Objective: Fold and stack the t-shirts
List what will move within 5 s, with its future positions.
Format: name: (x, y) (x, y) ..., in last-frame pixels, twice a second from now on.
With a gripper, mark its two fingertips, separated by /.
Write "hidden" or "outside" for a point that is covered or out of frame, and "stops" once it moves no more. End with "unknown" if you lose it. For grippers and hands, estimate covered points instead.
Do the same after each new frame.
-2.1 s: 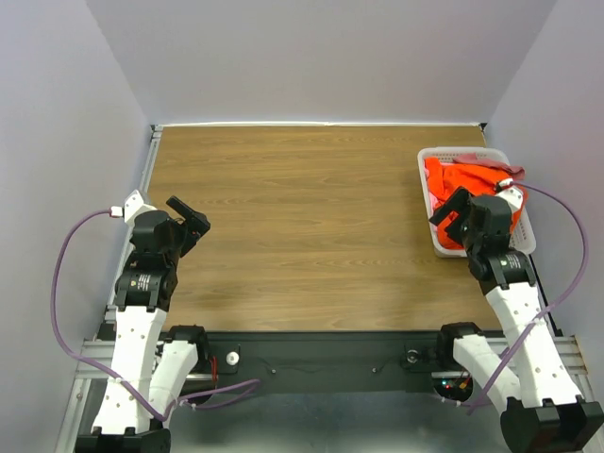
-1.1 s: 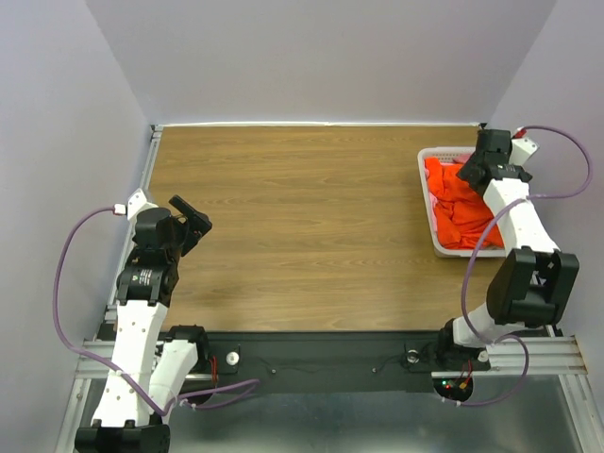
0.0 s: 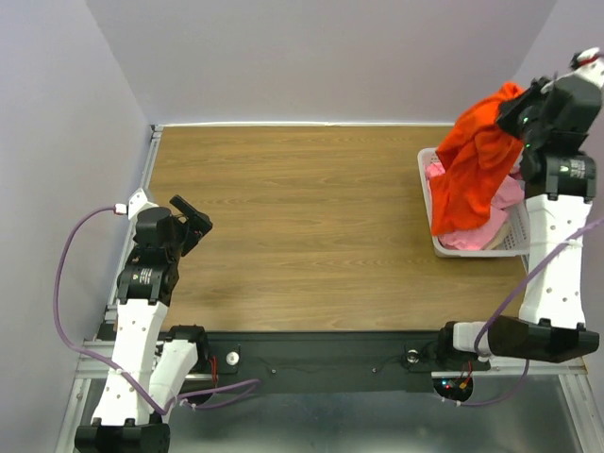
orange t-shirt: (474, 159) (401, 126) (295, 184) (318, 215) (318, 216) (318, 216) (318, 216) (312, 217) (304, 221) (308, 206) (304, 188)
robot's left gripper: (181, 239)/(206, 216) (180, 238)/(205, 215) (184, 241)/(207, 217) (206, 253)/(228, 231) (246, 253)/(263, 240) (261, 243)/(261, 243) (261, 243)/(261, 243) (249, 242)/(249, 242) (231, 230)/(231, 230) (166, 158)/(166, 158) (118, 170)/(118, 170)
robot's right gripper: (504, 103)/(504, 103) (390, 51)/(390, 51) (342, 156)/(350, 156) (349, 209)/(379, 208) (296, 245)/(323, 239) (293, 247)/(307, 244) (301, 247)/(302, 247) (311, 238)/(311, 238) (345, 223)/(345, 223) (427, 131)/(427, 131) (500, 124)/(500, 124)

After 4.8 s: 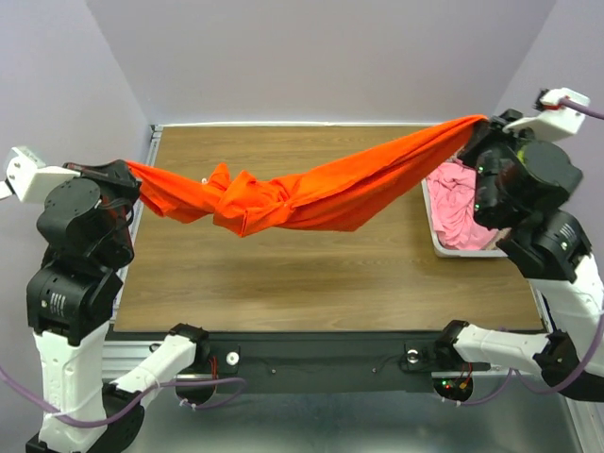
orange t-shirt: (308, 186) (298, 191) (291, 204) (290, 210) (290, 210) (290, 210) (290, 210) (290, 210) (293, 208) (284, 180) (260, 220)
robot's left gripper: (124, 159)/(124, 159) (136, 180)/(136, 180) (163, 221)/(163, 221) (177, 219)/(197, 195) (233, 235)/(255, 219) (237, 244)/(254, 232) (241, 233)/(247, 229) (248, 229)/(248, 229) (241, 188)/(241, 188) (136, 110)/(136, 110) outside
robot's right gripper: (483, 118)/(483, 118) (472, 132)/(472, 132) (411, 160)/(411, 160) (395, 176)/(395, 176) (399, 190)/(399, 190) (399, 193)/(399, 193) (400, 194)/(400, 194) (401, 196)/(401, 196) (415, 175)/(415, 175) (465, 121)/(465, 121) (512, 114)/(512, 114)

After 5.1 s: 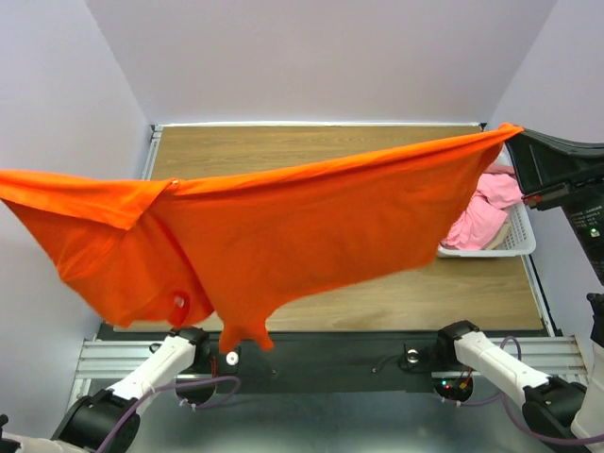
orange t-shirt: (255, 231) (287, 248) (286, 245) (295, 208) (295, 212) stops
robot's left gripper: outside (155, 108)/(155, 108) (217, 151)/(217, 151) (218, 138)/(218, 138) (216, 169)/(216, 169) (216, 178)/(216, 178) (211, 183)/(211, 183) (205, 212)/(222, 198) (201, 182)/(223, 164) (223, 167)/(243, 153) (214, 171)/(231, 157)
robot's right gripper: (507, 118)/(507, 118) (410, 135)/(410, 135) (373, 164)/(373, 164) (381, 150)/(381, 150) (385, 155)/(385, 155) (392, 154)/(392, 154) (394, 153)/(394, 153) (389, 169)/(403, 167) (365, 155)/(392, 151) (348, 162)/(373, 161) (356, 161)/(382, 161)

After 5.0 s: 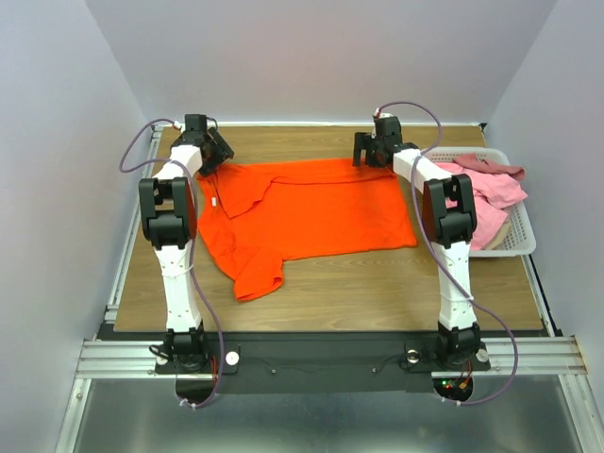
orange t-shirt: (297, 214) (293, 209) (292, 208) (292, 208) (292, 208) (292, 208) (292, 208) (292, 207) (291, 205) (291, 198) (290, 190)
robot's left gripper: (214, 171)/(231, 157) (213, 159)/(230, 145) (216, 193)/(239, 177) (212, 286)/(232, 266) (223, 293)/(241, 276) (233, 284)/(233, 284) (235, 278)/(235, 278) (236, 278)/(236, 278) (243, 259)/(243, 259) (240, 221)/(240, 221) (228, 190)/(228, 190)
robot's right gripper: (356, 161)/(382, 161) (356, 156)/(381, 157) (362, 166)/(392, 167) (376, 218)/(406, 224) (379, 216)/(409, 222) (383, 221)/(413, 230) (381, 232)/(406, 241) (387, 232)/(401, 238) (393, 236)/(394, 236) (387, 209)/(387, 209) (387, 184)/(387, 185)

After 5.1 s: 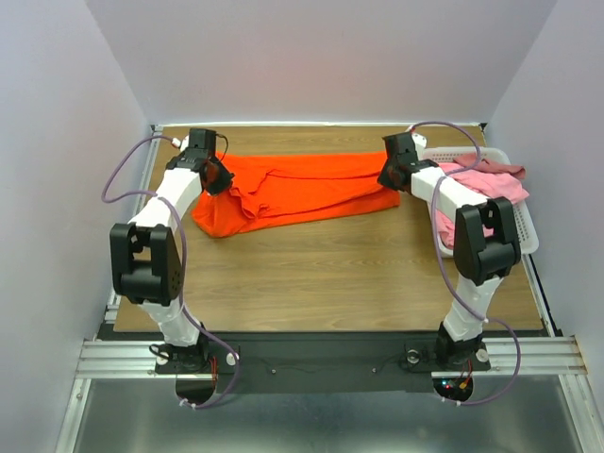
robot's left gripper: (229, 185)/(229, 185) (220, 169)/(220, 169) (217, 160)/(228, 153) (216, 171)/(241, 160) (212, 207)/(235, 194) (202, 200)/(223, 185) (207, 189)/(229, 175) (232, 178)/(252, 166) (242, 179)/(244, 178) (244, 162)/(244, 162) (240, 154)/(262, 149)
robot's right gripper: (387, 181)/(387, 181) (386, 177)/(386, 177) (385, 174)/(387, 175) (367, 170)/(394, 176) (342, 188)/(368, 190) (356, 165)/(382, 169) (359, 172)/(386, 175) (339, 189)/(366, 190) (342, 190)/(368, 191) stops

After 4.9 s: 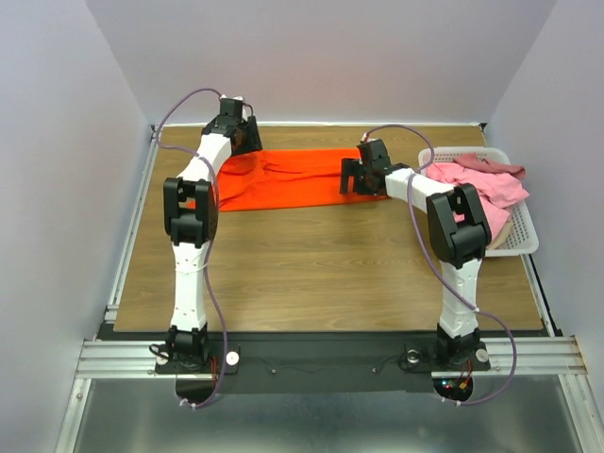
orange t-shirt: (287, 177) (288, 178) (288, 178) (289, 180) (291, 204) (287, 225) stops
robot's left gripper: (242, 152)/(260, 147) (237, 156)/(261, 149) (227, 203)/(249, 192) (219, 184)/(239, 171) (242, 160)/(262, 149) (260, 157)/(280, 147) (259, 159)/(283, 149) (236, 282)/(261, 269) (244, 305)/(265, 292) (254, 313)/(262, 309) (259, 312)/(261, 311)
robot's right gripper: (344, 190)/(371, 191) (346, 190)/(373, 191) (338, 149)/(366, 147) (342, 180)/(369, 181) (298, 260)/(325, 261) (294, 298)/(321, 298) (301, 293)/(328, 292) (305, 313)/(331, 309) (309, 315)/(336, 313) (308, 310)/(334, 310) (318, 308)/(321, 308)

